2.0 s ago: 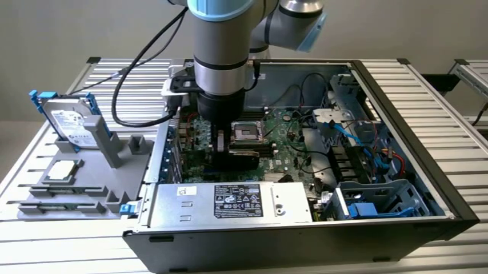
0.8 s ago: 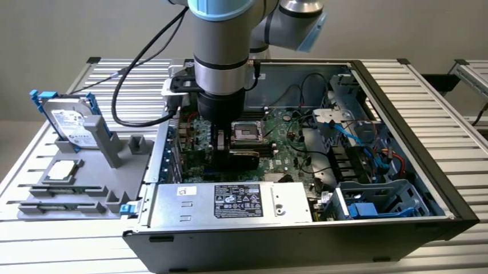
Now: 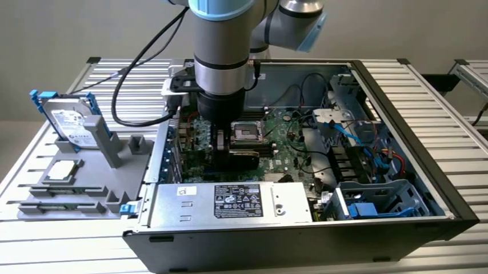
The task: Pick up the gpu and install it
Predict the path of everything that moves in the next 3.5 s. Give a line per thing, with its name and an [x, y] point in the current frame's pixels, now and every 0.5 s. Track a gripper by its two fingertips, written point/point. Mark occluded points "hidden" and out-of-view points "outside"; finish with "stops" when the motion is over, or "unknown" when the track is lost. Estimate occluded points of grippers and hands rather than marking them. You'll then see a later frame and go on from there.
gripper: [220, 147]/[220, 165] [220, 146]/[220, 165] [219, 145]/[219, 163] [219, 143]/[219, 162] [216, 138]/[216, 157] [215, 142]/[215, 152] [215, 146]/[215, 147] [215, 147]/[215, 147]

